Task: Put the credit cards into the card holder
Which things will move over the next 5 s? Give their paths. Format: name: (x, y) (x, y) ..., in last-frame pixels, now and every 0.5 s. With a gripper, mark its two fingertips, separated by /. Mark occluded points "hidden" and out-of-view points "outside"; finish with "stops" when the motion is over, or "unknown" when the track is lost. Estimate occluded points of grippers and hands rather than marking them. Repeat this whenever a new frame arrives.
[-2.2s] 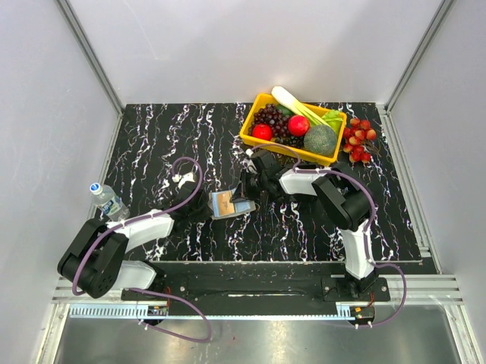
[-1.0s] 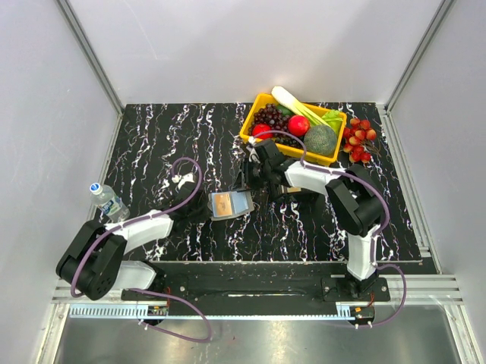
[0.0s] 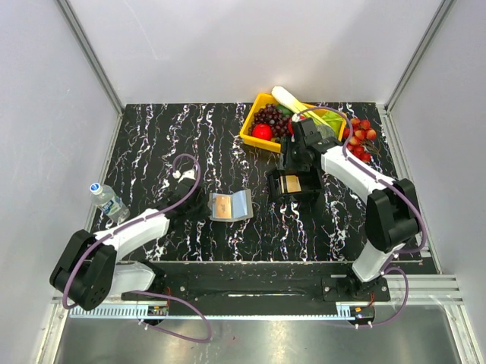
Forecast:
black card tray: (294, 184) (294, 184) (294, 184) (294, 183) (293, 181) (291, 181) (289, 181) (286, 181) (284, 181) (277, 182) (271, 184)
gold credit card: (292, 184) (292, 184) (292, 184) (292, 183) (291, 181) (289, 182) (287, 182) (283, 182) (281, 182) (276, 183) (270, 188)
robot's right gripper: (280, 167)/(292, 168) (285, 180)/(301, 180) (289, 181)/(297, 180) (291, 173)/(291, 173) (279, 175)/(279, 175) (275, 182)/(276, 182) (272, 182)/(277, 181) (264, 183)/(269, 182) (260, 181)/(264, 181) (261, 182)/(261, 182) (255, 186)/(255, 186)

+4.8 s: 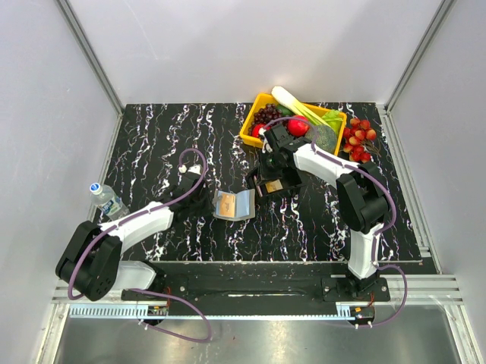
grey card holder with blue sleeves: (234, 205) (228, 205) (221, 205) (216, 206) stops
black card tray: (274, 182) (272, 187) (275, 193) (276, 195) (276, 195) (276, 194) (280, 193) (285, 192) (286, 191) stops
gold credit card: (273, 184) (271, 191) (274, 196) (275, 198) (274, 198) (273, 198) (277, 197) (280, 196) (279, 196) (279, 196) (283, 194)
robot's left gripper: (214, 208)/(214, 208) (204, 208)/(204, 208) (195, 209)/(197, 209) (197, 209)/(197, 209) (197, 210)/(198, 210) (196, 197)/(211, 193) (243, 195)/(258, 196) (250, 208)/(266, 208) (261, 207)/(270, 207) stops
robot's right gripper: (257, 184)/(257, 184) (262, 194)/(262, 194) (263, 197)/(264, 197) (259, 196)/(259, 196) (259, 195)/(261, 195) (270, 187)/(281, 187) (279, 188)/(294, 188) (277, 194)/(293, 194) (274, 194)/(286, 195) (272, 191)/(284, 192) (278, 189)/(290, 190)

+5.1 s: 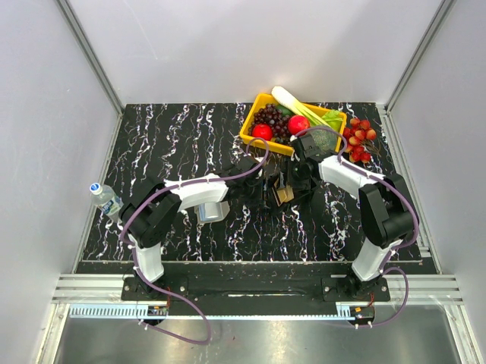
gold credit card: (285, 194) (283, 195) (282, 196) (280, 196) (278, 196) stops
robot's right gripper: (278, 189)/(291, 190) (276, 191)/(290, 192) (277, 194)/(288, 195) (276, 191)/(286, 192) (277, 193)/(283, 193) (276, 189)/(276, 189) (272, 194)/(275, 194) (269, 198)/(274, 198) (270, 197)/(276, 197) (273, 190)/(288, 189) (274, 191)/(279, 191)

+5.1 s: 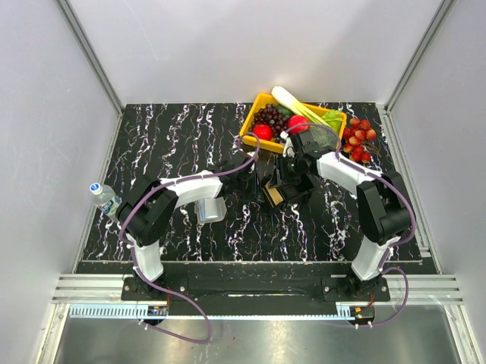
robot's right gripper: (270, 187)/(275, 187) (265, 193)/(271, 193) (264, 195)/(271, 195) (267, 197)/(269, 197) (267, 197)/(268, 197) (265, 196)/(266, 196) (266, 196)/(266, 196) (267, 192)/(267, 192) (276, 190)/(276, 190) stops

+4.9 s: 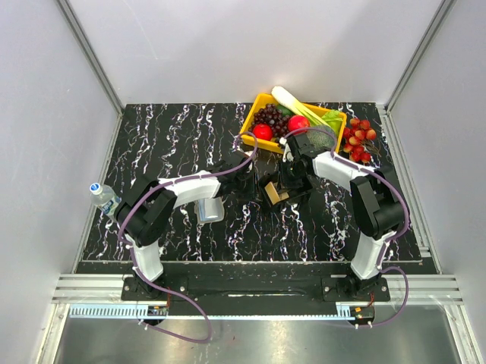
black credit card: (281, 184) (279, 184) (274, 184) (277, 184) (285, 180) (258, 183) (225, 188) (205, 194) (203, 202) (199, 202) (193, 201)
robot's left gripper: (259, 199)/(261, 199) (259, 199)/(261, 199) (259, 199)/(261, 199) (259, 199)/(261, 199) (254, 196)/(262, 196) (222, 181)/(240, 180) (186, 210)/(200, 204) (175, 213)/(190, 205) stops
robot's right gripper: (276, 193)/(276, 193) (274, 192)/(274, 192) (269, 193)/(269, 193) (272, 194)/(272, 194) (286, 176)/(286, 176) (274, 170)/(274, 170) (222, 180)/(222, 180) (205, 196)/(205, 196) (205, 202)/(205, 202) stops

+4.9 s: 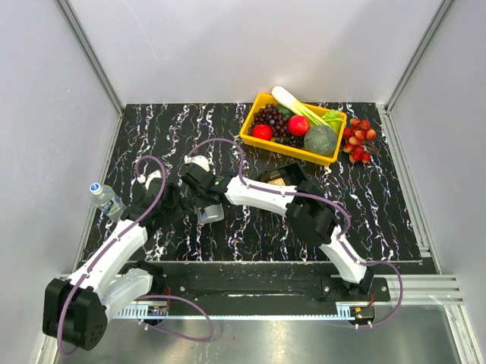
grey card holder with blue sleeves: (210, 209) (216, 205) (216, 205) (217, 204) (218, 204) (219, 203) (219, 202) (218, 199) (214, 195) (220, 198) (217, 206)
black credit card: (194, 202) (191, 199) (190, 196) (201, 197) (208, 193) hidden hidden (220, 191) (223, 190) (223, 194) (212, 204)
robot's left gripper: (174, 216)/(189, 207) (175, 215)/(190, 207) (178, 213)/(193, 206) (193, 211)/(212, 203) (194, 203)/(212, 194) (200, 207)/(206, 204) (202, 206)/(202, 206) (199, 195)/(199, 195) (199, 199)/(200, 199) (205, 199)/(206, 199) (194, 212)/(194, 212)
robot's right gripper: (201, 202)/(201, 202) (208, 198)/(208, 198) (211, 192)/(211, 192) (224, 187)/(224, 187) (225, 190)/(225, 190) (225, 191)/(225, 191) (224, 192)/(224, 192) (220, 189)/(220, 189) (225, 191)/(225, 191) (224, 193)/(224, 193) (214, 205)/(214, 205)

